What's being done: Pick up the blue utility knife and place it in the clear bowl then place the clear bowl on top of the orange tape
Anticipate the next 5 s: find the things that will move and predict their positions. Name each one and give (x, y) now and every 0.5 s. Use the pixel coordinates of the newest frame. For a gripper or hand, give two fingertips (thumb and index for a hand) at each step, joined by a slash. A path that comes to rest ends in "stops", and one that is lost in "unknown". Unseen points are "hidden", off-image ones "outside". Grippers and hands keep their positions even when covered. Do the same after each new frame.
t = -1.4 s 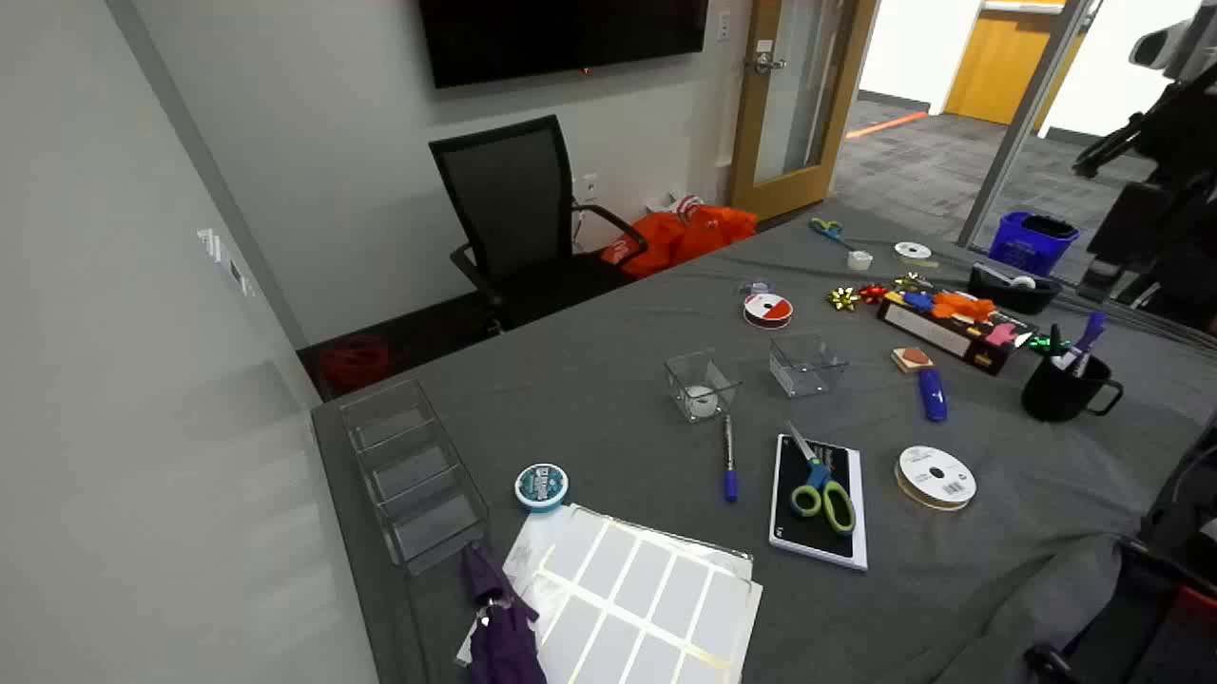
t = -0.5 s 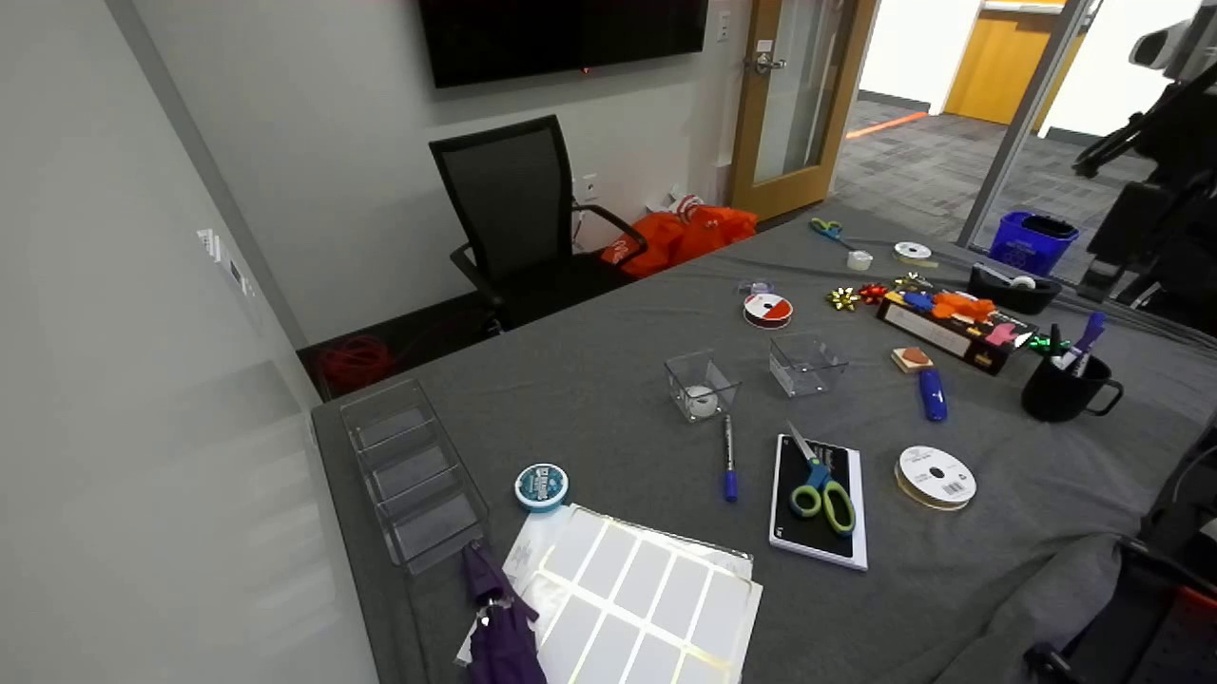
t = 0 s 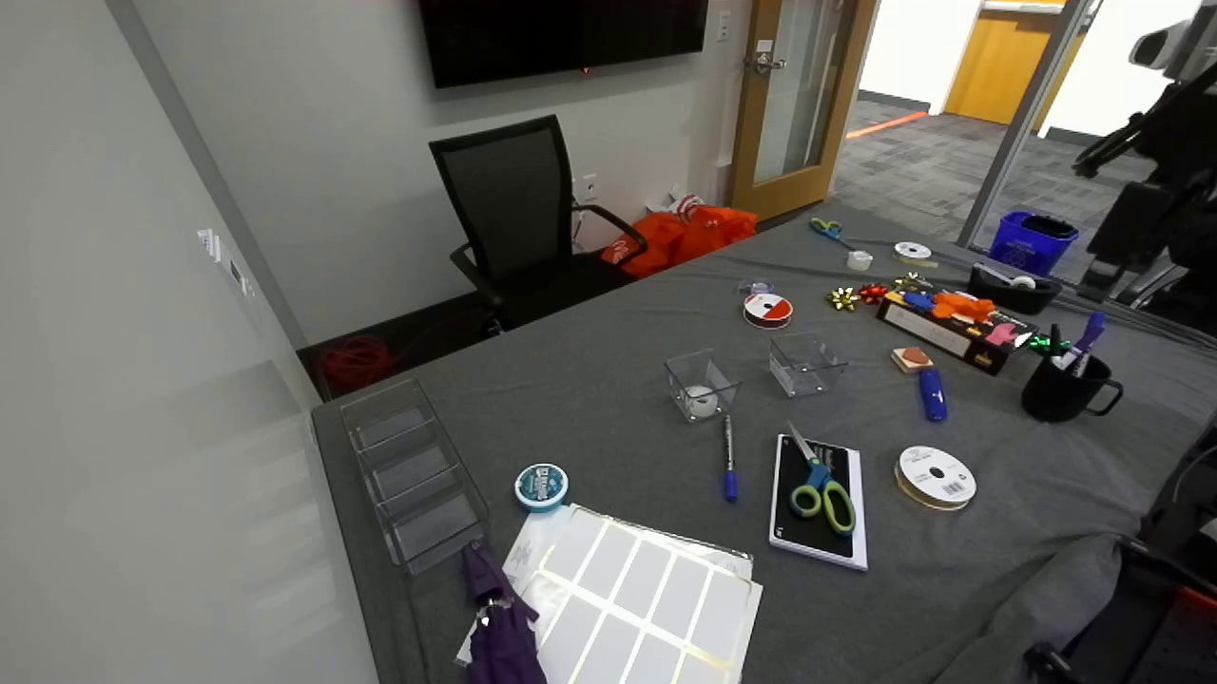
human hand: outside outside outside outside outside outside (1044, 177)/(1025, 186) (1075, 198)/(1052, 206) outside outside outside
gripper: (1129, 265)/(1092, 291) (1129, 265)/(1092, 291) (1141, 268)/(1093, 293) (1199, 289)/(1132, 308) outside/(1146, 309) outside/(1146, 309) outside/(1146, 309) outside/(1146, 309) outside/(1146, 309) (1215, 293)/(1144, 308) (1141, 306)/(1070, 307)

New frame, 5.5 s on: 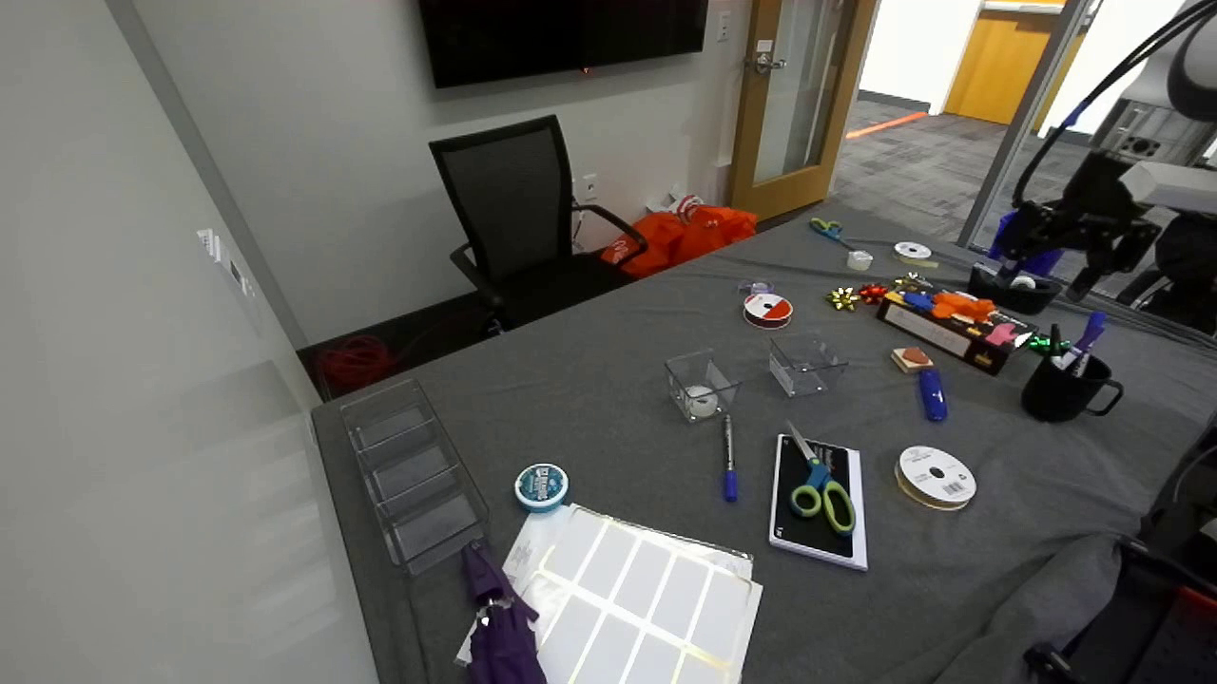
human hand: outside outside outside outside (1211, 219)/(1194, 228) (1212, 250)/(1196, 259) (1215, 272)/(1204, 281) outside outside outside outside
gripper: (1071, 294)/(1004, 285) (1008, 284)/(946, 270) (1010, 297)/(946, 287) (1015, 302)/(949, 296) (1006, 311)/(943, 304) (991, 338)/(932, 332) (979, 365)/(925, 363) (978, 383)/(925, 382) (959, 393)/(920, 390) (945, 391)/(924, 389) (951, 384)/(930, 382)

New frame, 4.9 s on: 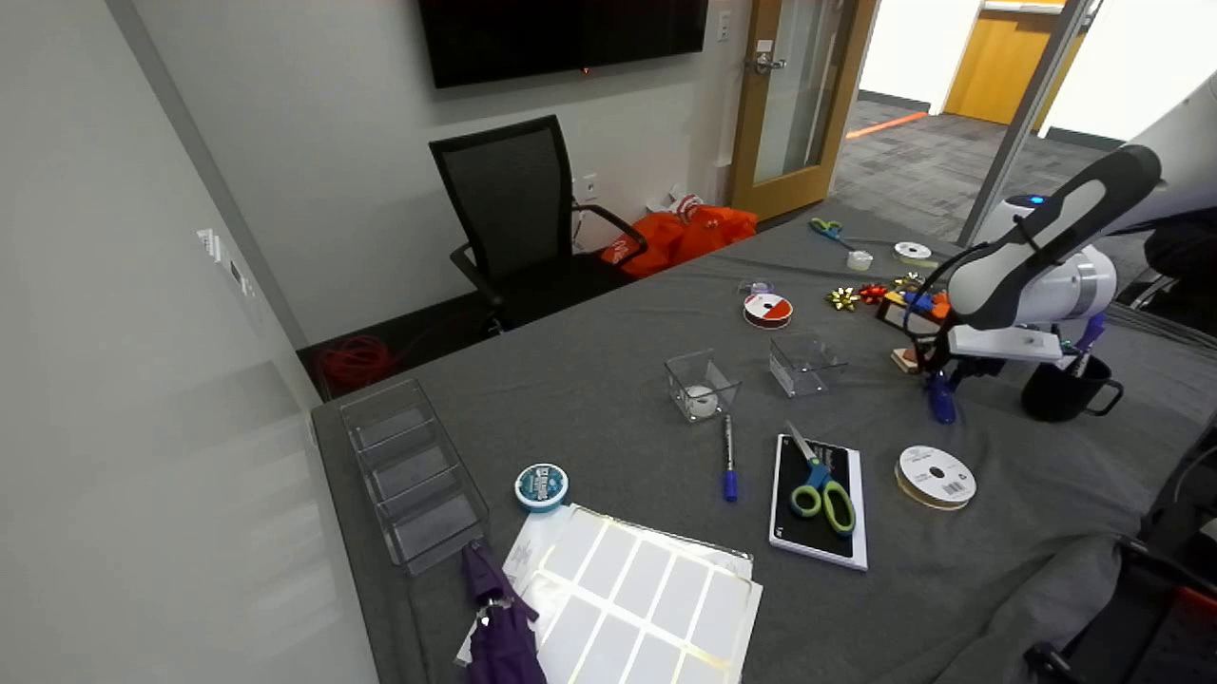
blue utility knife: (941, 397) (931, 395) (930, 395) (930, 395) (930, 395) (930, 395) (927, 393) (923, 391) (929, 391) (939, 381) (939, 362)
gripper: (950, 386)/(929, 384) (958, 362)/(936, 359) (974, 363)/(929, 357) (979, 386)/(923, 380) (960, 397)/(905, 389) (955, 390)/(902, 380) (951, 395)/(901, 386) (935, 392)/(911, 388) (933, 387)/(923, 386) (941, 379)/(931, 377) (949, 359)/(939, 357)

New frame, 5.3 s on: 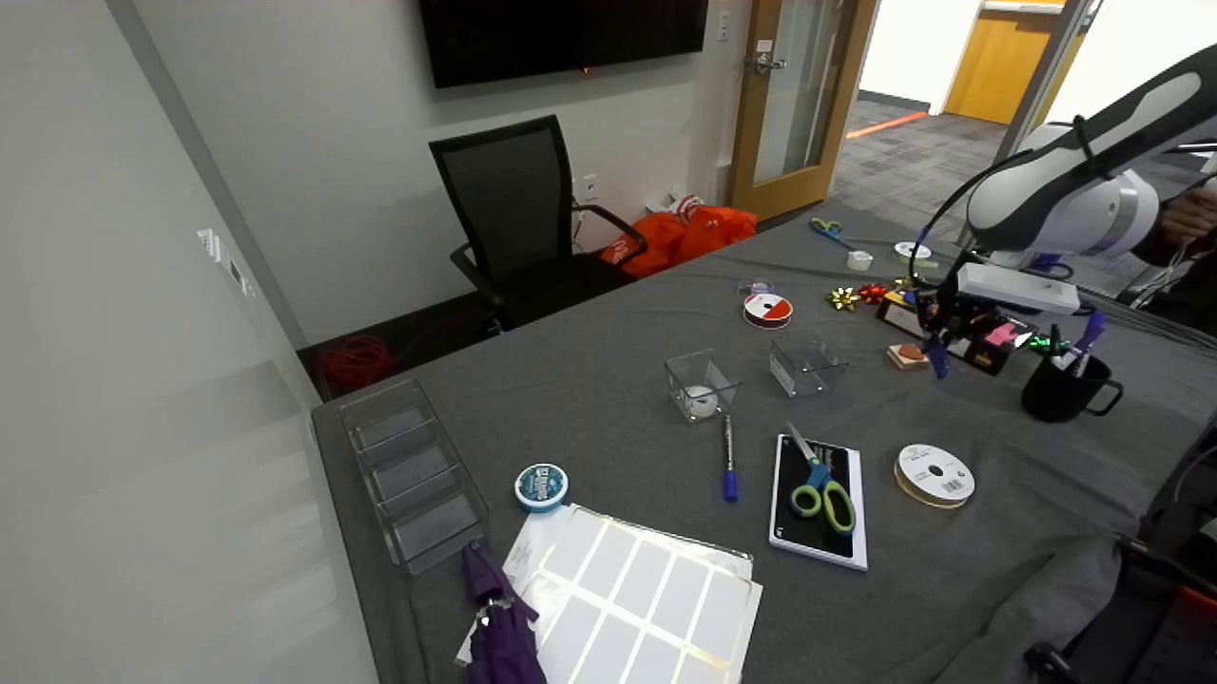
blue utility knife: (937, 352) (871, 340) (821, 304) (834, 309) (829, 324) (820, 342) (811, 361) stops
human hand: (1206, 198)/(1175, 205) (1170, 186)/(1134, 193) (1147, 207)/(1109, 211) (1151, 232)/(1112, 235) (1160, 231)/(1123, 236) (1169, 224)/(1136, 231) (1178, 216)/(1149, 227) (1198, 188)/(1167, 197) (1205, 177)/(1177, 186) (1187, 191)/(1152, 203) (1174, 216)/(1134, 229)
gripper: (937, 352)/(926, 349) (872, 342)/(863, 338) (824, 303)/(816, 298) (840, 300)/(831, 295) (831, 329)/(823, 325) (809, 344)/(797, 337) (830, 351)/(796, 330) (861, 348)/(815, 325) (902, 333)/(849, 312) (933, 324)/(877, 308) (910, 328)/(854, 314)

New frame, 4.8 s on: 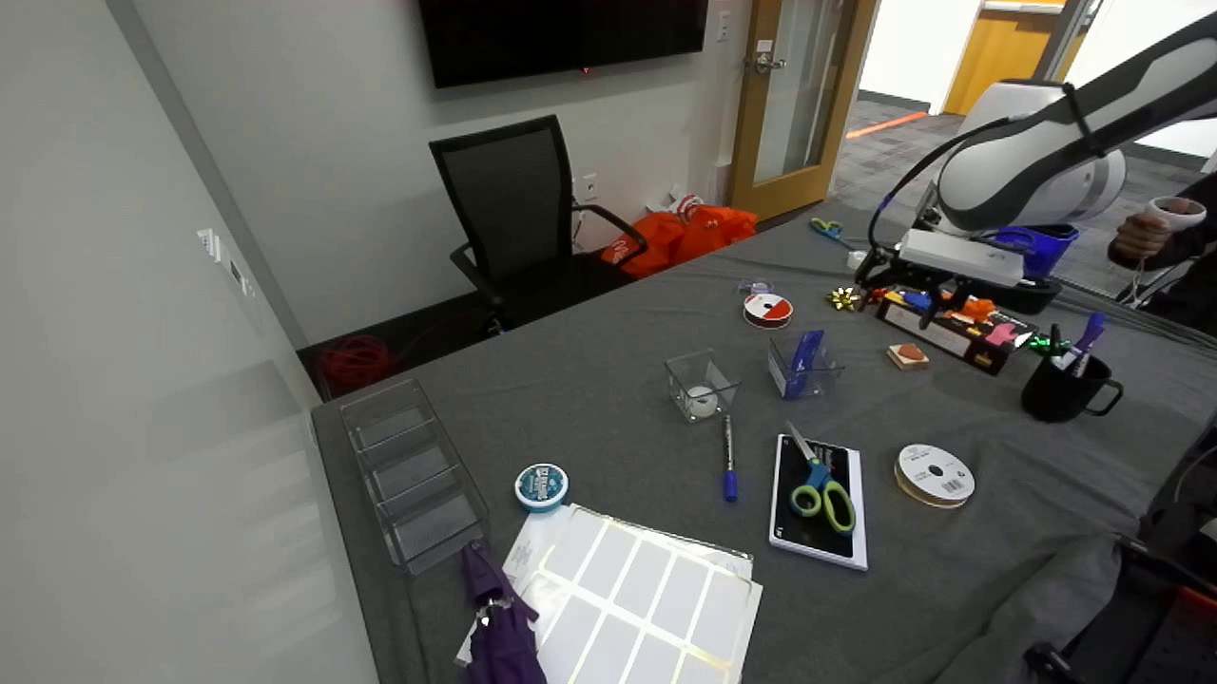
blue utility knife: (802, 365) (802, 365) (802, 365) (803, 364) (806, 363) (810, 355) (810, 348) (802, 313) (780, 277) (785, 260) (782, 281)
clear square bowl: (804, 367) (804, 367) (804, 367) (805, 366) (808, 365) (814, 357) (814, 350) (804, 315) (782, 277) (785, 260) (782, 285)
human hand: (1175, 207)/(1133, 222) (1173, 228)/(1135, 240) (1166, 240)/(1127, 251) (1167, 246)/(1125, 258) (1175, 241)/(1129, 255) (1181, 232)/(1138, 243) (1189, 200)/(1152, 209) (1143, 182)/(1102, 193) (1101, 179)/(1063, 190) (1097, 200)/(1061, 210) (1092, 222)/(1057, 232)
gripper: (921, 323)/(865, 308) (901, 344)/(847, 332) (887, 353)/(835, 343) (878, 364)/(827, 355) (863, 373)/(836, 369) (849, 369)/(842, 368) (845, 355)/(842, 355) (838, 325)/(835, 324) (812, 288)/(810, 287) (808, 269)/(806, 267) (805, 288)/(803, 287)

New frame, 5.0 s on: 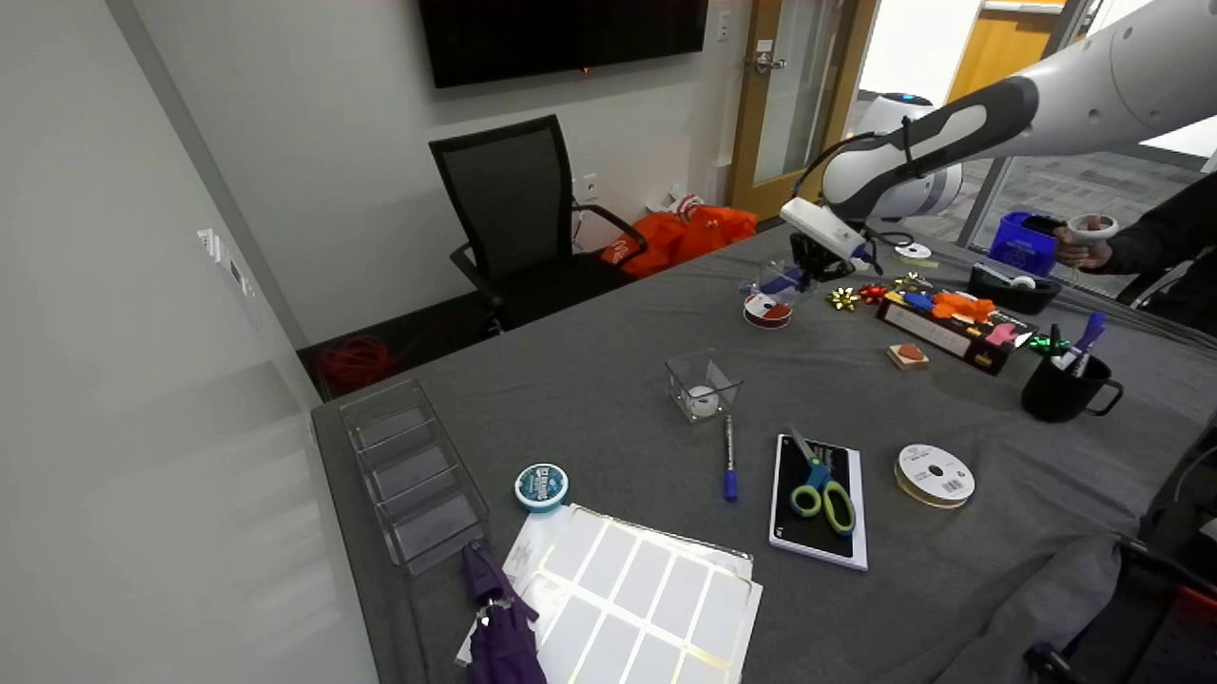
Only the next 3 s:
human hand: (1092, 222)/(1057, 232) (1090, 215)/(1056, 225) (1080, 215)/(1045, 224) (1077, 219)/(1043, 229) (1088, 213)/(1055, 223) (1120, 186)/(1085, 196) (1166, 182)/(1126, 196)
gripper: (805, 288)/(803, 287) (798, 305)/(796, 304) (792, 291)/(790, 290) (787, 289)/(786, 288) (793, 297)/(782, 286) (803, 292)/(776, 267) (824, 268)/(787, 244)

